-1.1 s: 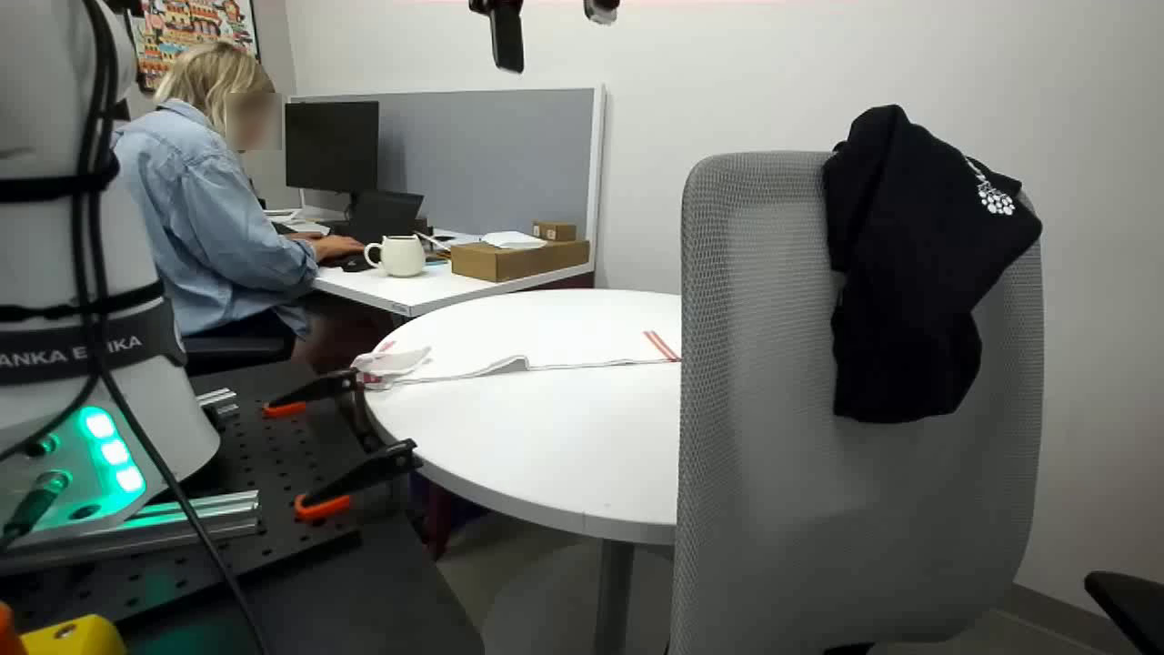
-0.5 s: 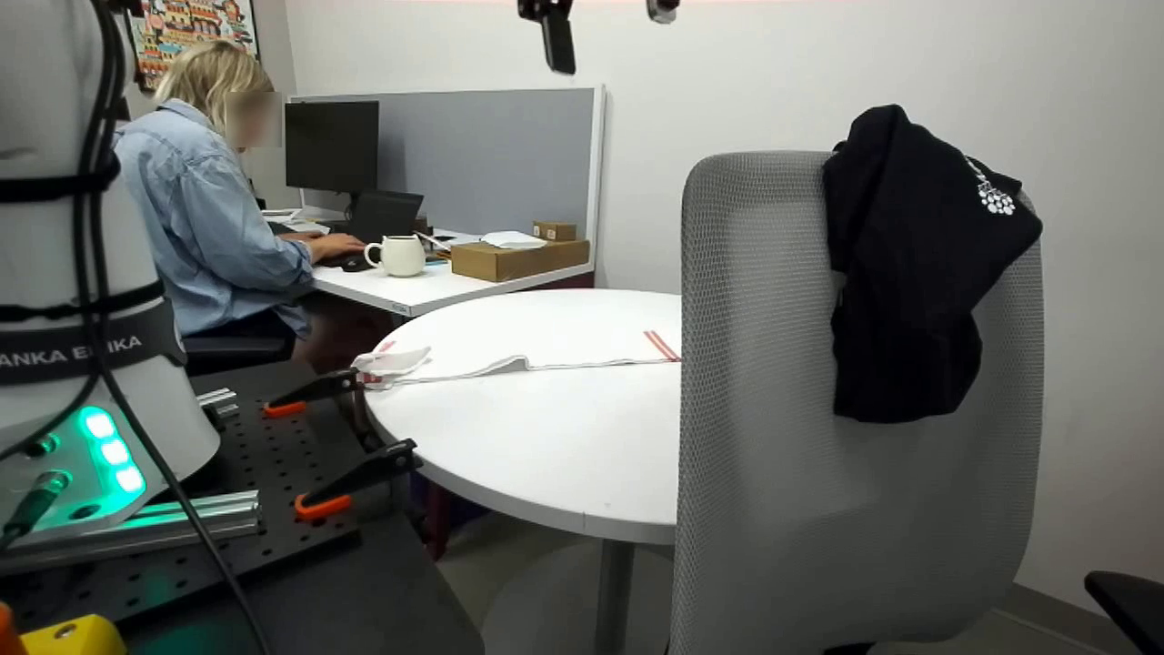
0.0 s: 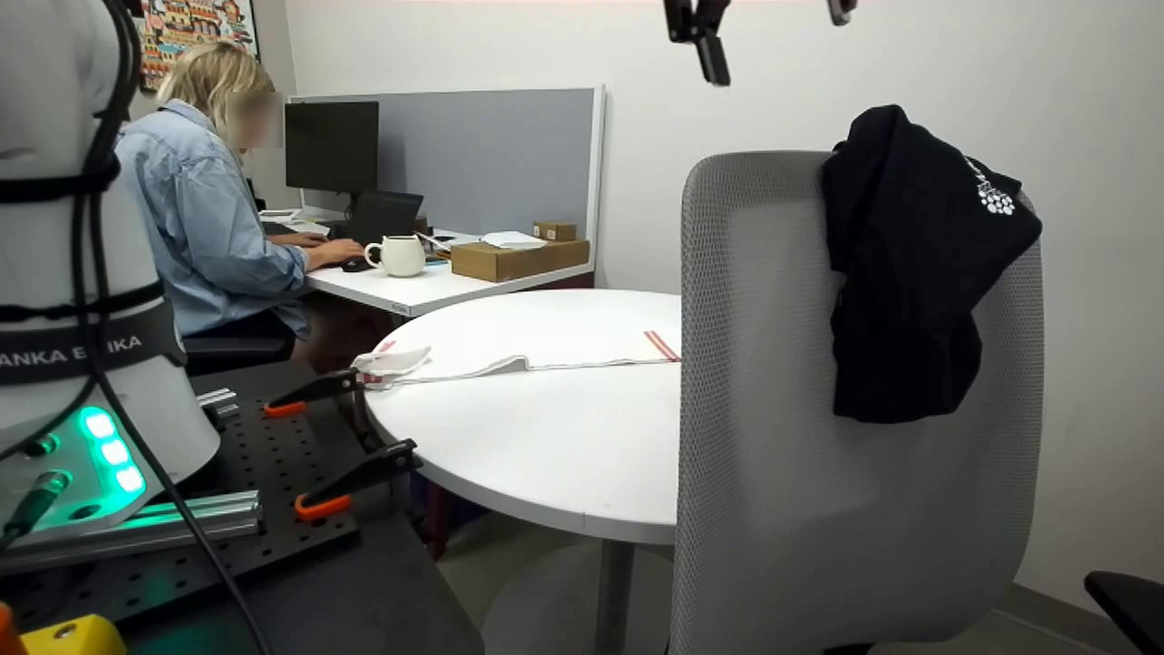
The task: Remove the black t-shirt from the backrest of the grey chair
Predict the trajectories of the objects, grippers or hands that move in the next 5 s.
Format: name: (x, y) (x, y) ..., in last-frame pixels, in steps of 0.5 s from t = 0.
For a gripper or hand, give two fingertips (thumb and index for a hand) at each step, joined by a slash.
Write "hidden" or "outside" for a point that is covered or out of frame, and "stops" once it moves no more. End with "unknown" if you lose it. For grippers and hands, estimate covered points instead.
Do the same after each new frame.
black t-shirt: (917, 258) (917, 258) (917, 258) (923, 263) (925, 254) (946, 166) (925, 118) (849, 103) (761, 95) (685, 100) (717, 113)
gripper: (841, 29)/(729, 88) (966, 55)/(848, 112) (963, 103)/(857, 143) (931, 133)/(883, 149) (916, 136)/(910, 138) outside outside outside outside outside outside

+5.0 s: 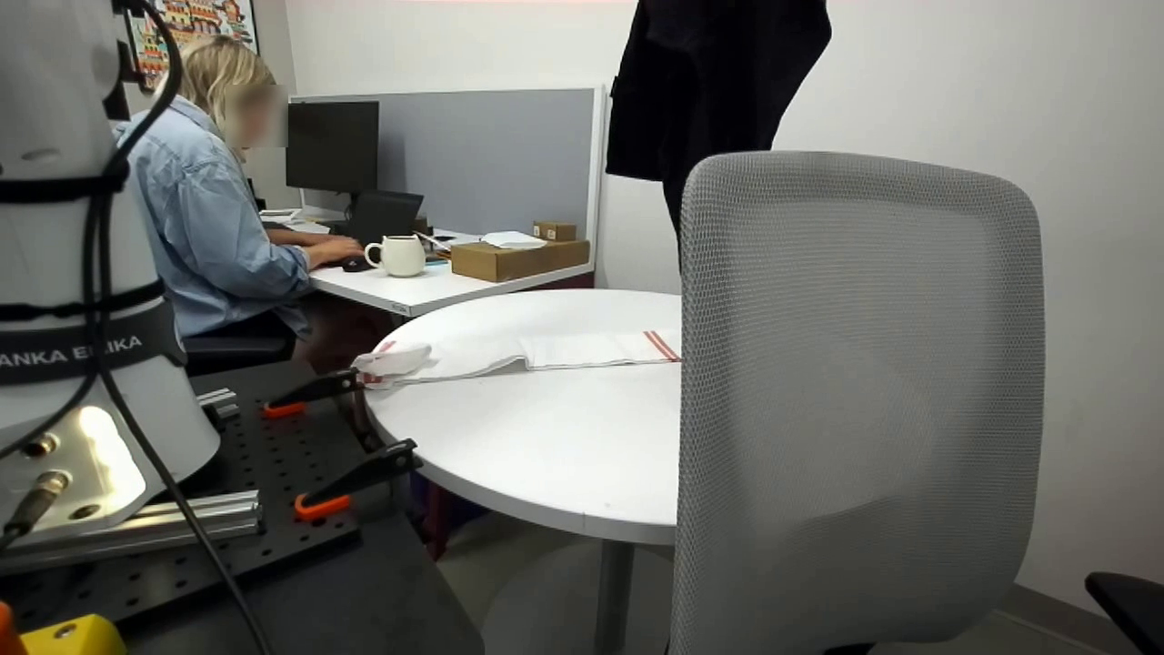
black t-shirt: (717, 113) (725, 161) (822, 196) (795, 229) (767, 261) (708, 284) (646, 345) (618, 418) stops
hand on the left: (306, 240)/(326, 238) (270, 155)/(263, 139) (278, 162)/(273, 151) stops
gripper: outside outside outside (846, 23)/(841, 25) (785, 112)/(781, 113) (714, 172)/(709, 173) (629, 215)/(600, 220) (614, 187)/(545, 203) (612, 164)/(535, 176) (592, 160)/(519, 168) (584, 155)/(513, 163)

